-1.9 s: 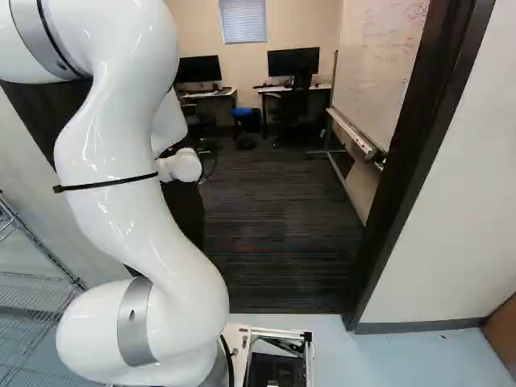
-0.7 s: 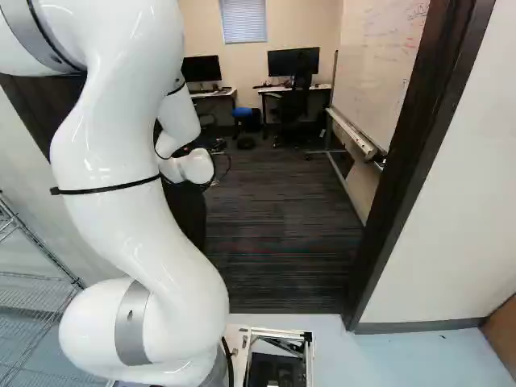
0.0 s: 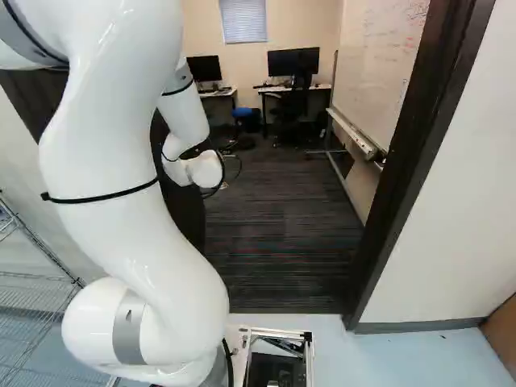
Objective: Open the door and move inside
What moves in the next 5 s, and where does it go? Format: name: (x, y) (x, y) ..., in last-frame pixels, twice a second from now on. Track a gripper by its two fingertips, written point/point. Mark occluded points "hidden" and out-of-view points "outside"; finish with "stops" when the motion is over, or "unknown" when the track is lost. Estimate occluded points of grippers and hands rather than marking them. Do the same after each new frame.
black robot gripper: (236, 140)/(238, 145) (238, 142)/(239, 147) (244, 148)/(245, 153) (251, 161)/(252, 167) (258, 174)/(259, 181) (260, 179)/(260, 186) (261, 185)/(262, 192) stops

